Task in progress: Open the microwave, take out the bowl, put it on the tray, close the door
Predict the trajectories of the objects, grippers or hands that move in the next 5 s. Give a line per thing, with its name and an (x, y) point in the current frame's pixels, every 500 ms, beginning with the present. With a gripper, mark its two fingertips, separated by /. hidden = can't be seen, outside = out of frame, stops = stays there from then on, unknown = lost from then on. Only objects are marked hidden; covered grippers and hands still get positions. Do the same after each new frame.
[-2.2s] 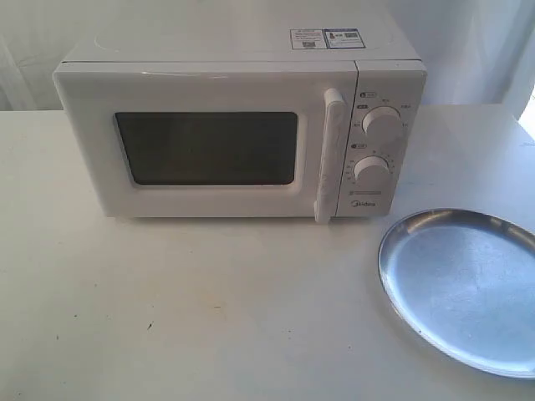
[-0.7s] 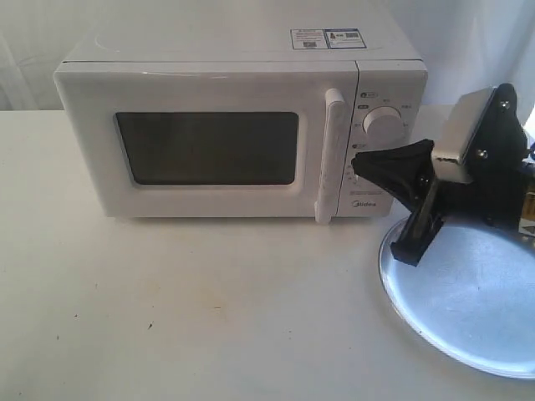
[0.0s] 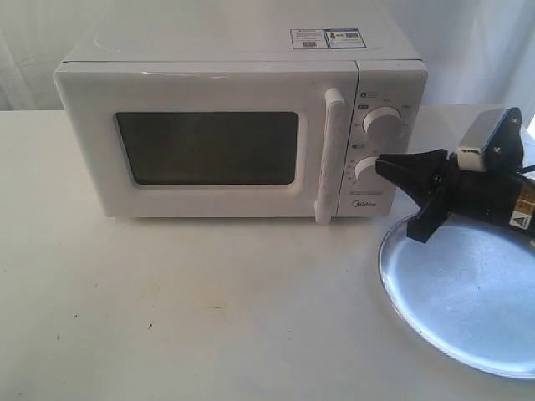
white microwave door: (211, 140) (210, 144) (208, 148) (207, 152) (203, 166) (199, 179) (184, 195) (126, 216) (68, 238) (54, 240) (51, 238)
cream bowl: hidden hidden hidden hidden hidden hidden (224, 136) (224, 136) (224, 136) (229, 131) (236, 123)
robot's right gripper: (375, 165)/(376, 164) (317, 180)/(346, 145) (277, 198)/(296, 167) (273, 206)/(276, 195) (283, 216)/(290, 196) (307, 211)/(311, 185) (320, 128)/(320, 127) (255, 207)/(255, 207) (235, 180)/(245, 164) (196, 176)/(223, 135) (214, 165)/(225, 149)

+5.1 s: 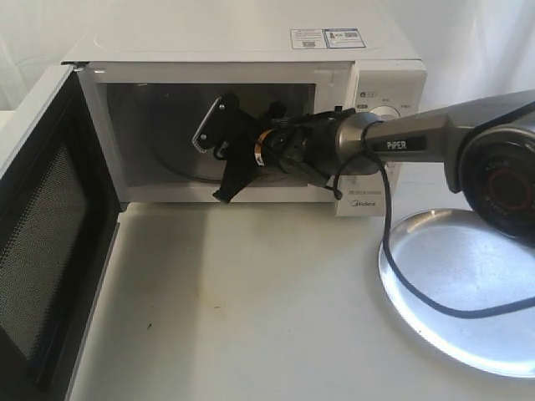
white microwave door: (50, 237) (50, 237) (50, 237) (50, 237) (50, 237) (50, 237) (62, 231) (123, 198) (185, 166) (210, 145) (211, 140)
cream bowl: (237, 122) (216, 127) hidden (431, 229) (431, 234) (431, 238) hidden hidden (431, 238) stops
robot's right gripper: (219, 161)/(221, 157) (168, 185)/(169, 183) (408, 293)/(408, 290) (399, 250)/(402, 242) (372, 255)/(385, 233) outside outside outside (212, 35)/(212, 35) (274, 41)/(274, 41) (297, 37)/(297, 36)

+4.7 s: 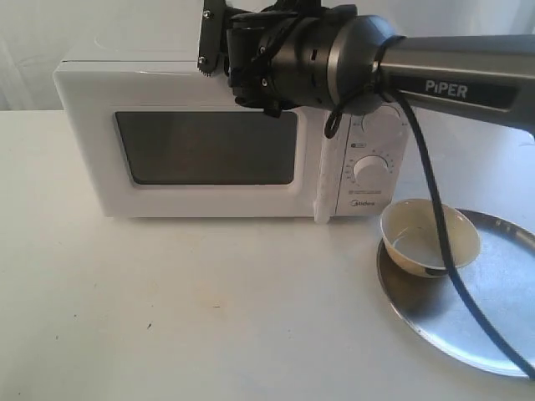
robot's right gripper: (293, 39)/(293, 38) (266, 15)/(266, 15) (391, 136)/(391, 136) (523, 177)/(523, 177) outside outside outside outside outside outside outside

